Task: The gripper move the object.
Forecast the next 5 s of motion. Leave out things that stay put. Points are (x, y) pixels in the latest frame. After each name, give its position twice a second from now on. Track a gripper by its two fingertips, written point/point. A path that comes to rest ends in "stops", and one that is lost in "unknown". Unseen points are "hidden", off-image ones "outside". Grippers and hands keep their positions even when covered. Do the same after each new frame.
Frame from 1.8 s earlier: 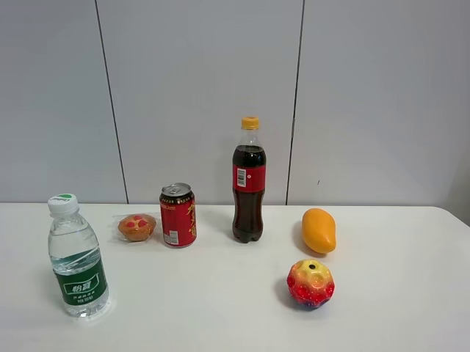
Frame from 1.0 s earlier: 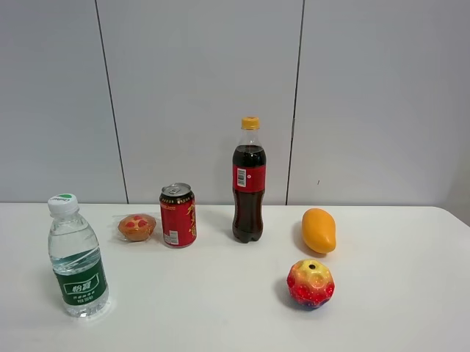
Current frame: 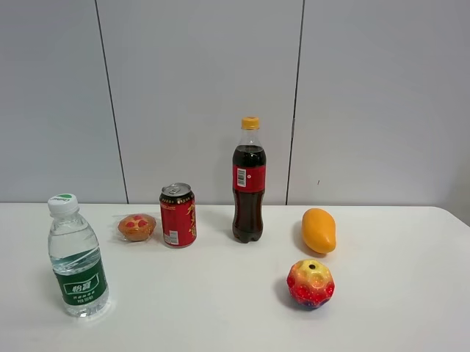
clear water bottle with green label: (77, 258) (77, 258) (77, 258) (77, 258) (77, 258) (77, 258) (77, 258) (78, 257) (79, 254) (81, 251) (83, 205)
black robot gripper: outside outside outside outside (80, 200)/(50, 189) (91, 217)/(56, 205) (109, 244)/(62, 230) (116, 256)/(67, 241) (113, 254)/(72, 240) (110, 252)/(76, 239) (115, 209)/(80, 194)

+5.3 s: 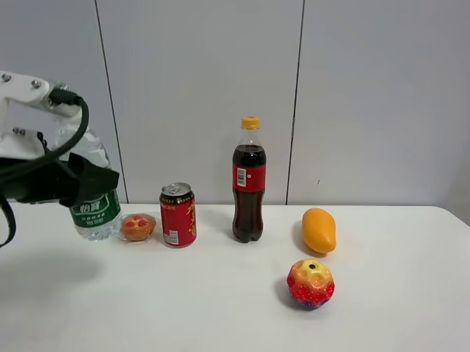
clear water bottle with green label: (85, 175) (129, 105) (201, 79) (265, 79) (307, 119) (337, 165) (341, 197) (367, 202) (365, 212) (364, 222) (364, 232)
black robot gripper: (117, 180)/(82, 164) (161, 111)/(123, 85) (236, 86)/(203, 52) (297, 83)/(275, 58) (343, 126)/(323, 105) (377, 177)/(357, 156) (379, 214)/(363, 192) (407, 221)/(390, 198) (405, 231)/(388, 208) (403, 242)/(386, 217) (401, 249)/(386, 225)

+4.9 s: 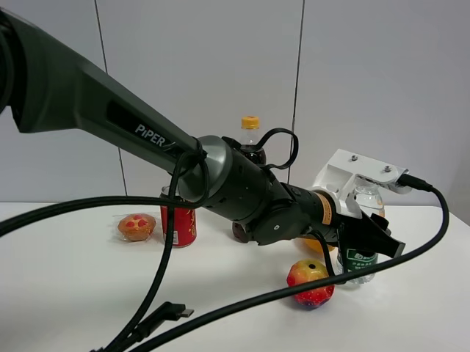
clear water bottle with green label: (363, 231) (375, 245) (380, 262) (376, 262) stops
black robot gripper: (401, 250)/(385, 225) (406, 243)/(395, 219) (410, 238)/(403, 216) (387, 152)/(387, 123) (363, 59)/(369, 21) outside outside outside outside outside outside

